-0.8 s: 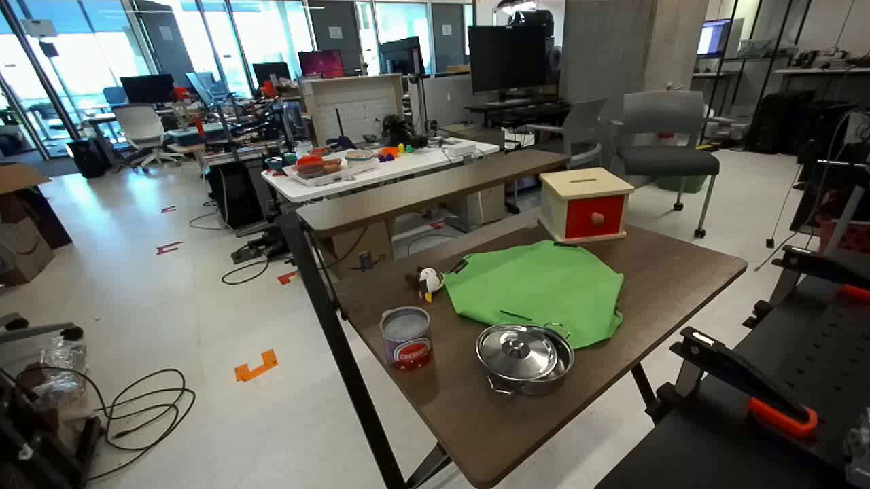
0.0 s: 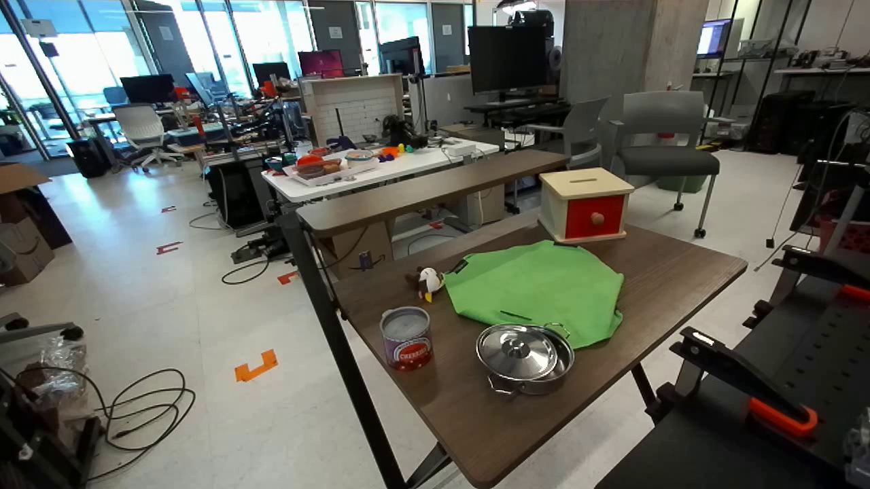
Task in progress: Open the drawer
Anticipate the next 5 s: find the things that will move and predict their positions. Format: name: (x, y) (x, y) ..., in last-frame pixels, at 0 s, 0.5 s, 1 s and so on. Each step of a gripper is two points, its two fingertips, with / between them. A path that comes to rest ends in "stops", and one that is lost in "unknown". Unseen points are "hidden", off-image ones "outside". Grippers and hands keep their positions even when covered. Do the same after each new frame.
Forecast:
gripper: outside outside (763, 72)/(698, 86) (755, 89)/(691, 103) (722, 127)/(666, 138) (672, 187)/(625, 191) (638, 206)/(594, 206) (625, 216)/(584, 216) (618, 222)/(581, 222) (602, 227)/(589, 227) (603, 229)/(592, 229)

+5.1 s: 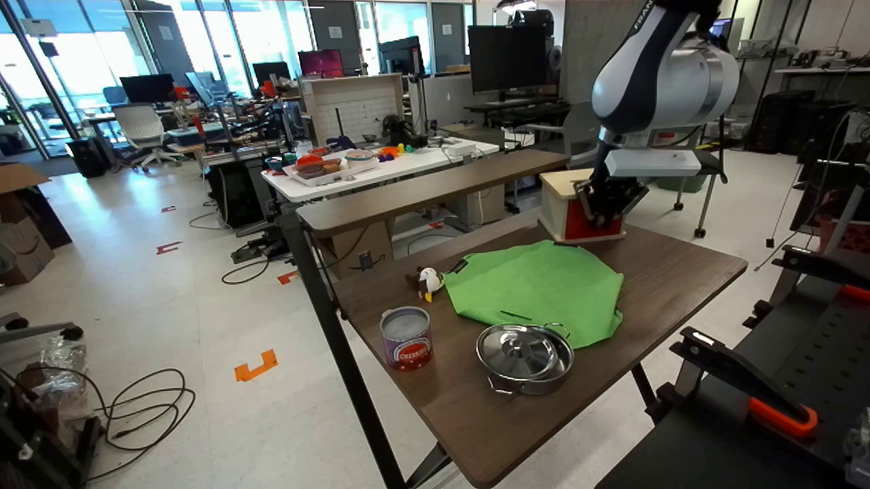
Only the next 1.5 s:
red wooden drawer: (589, 213) (595, 220) (602, 226) (606, 230)
gripper: (604, 229)/(592, 230) (612, 236)/(600, 237) (622, 245)/(608, 246) (649, 254)/(621, 256)

